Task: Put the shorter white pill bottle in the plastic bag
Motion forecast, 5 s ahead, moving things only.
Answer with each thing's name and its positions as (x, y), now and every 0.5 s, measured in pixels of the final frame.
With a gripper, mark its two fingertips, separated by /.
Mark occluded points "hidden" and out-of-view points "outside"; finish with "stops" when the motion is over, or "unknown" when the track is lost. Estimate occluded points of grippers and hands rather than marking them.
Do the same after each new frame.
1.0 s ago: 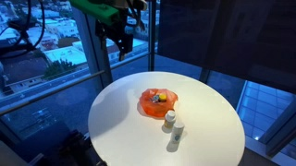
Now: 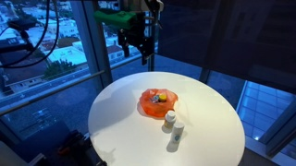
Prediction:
short white pill bottle: (170, 119) (170, 119) (170, 119) (170, 119) (170, 119) (170, 119) (170, 119) (170, 119) (170, 118) (170, 116) (170, 113)
gripper: (143, 65)/(128, 58) (159, 75)/(143, 68) (169, 88)/(154, 80) (172, 104)/(158, 95) (173, 108)/(159, 99) (175, 110)/(162, 101) (176, 117)/(163, 107) (177, 121)/(164, 111) (178, 119)/(167, 110) (176, 117)/(170, 112) (177, 114)/(171, 110)

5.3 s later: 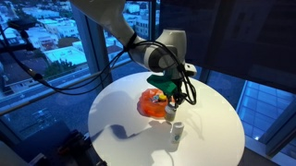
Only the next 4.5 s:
short white pill bottle: (170, 112) (163, 102) (157, 93) (151, 87) (152, 95) (153, 99) (153, 102) (154, 105) stops
gripper: (176, 108)/(170, 104) (170, 91)/(164, 88) (161, 81)/(155, 79) (156, 83)/(150, 80) (157, 91)/(151, 88) (157, 97)/(151, 95) (158, 103)/(152, 100) (162, 102)/(149, 96) (158, 100)/(145, 93) (154, 92)/(140, 84)

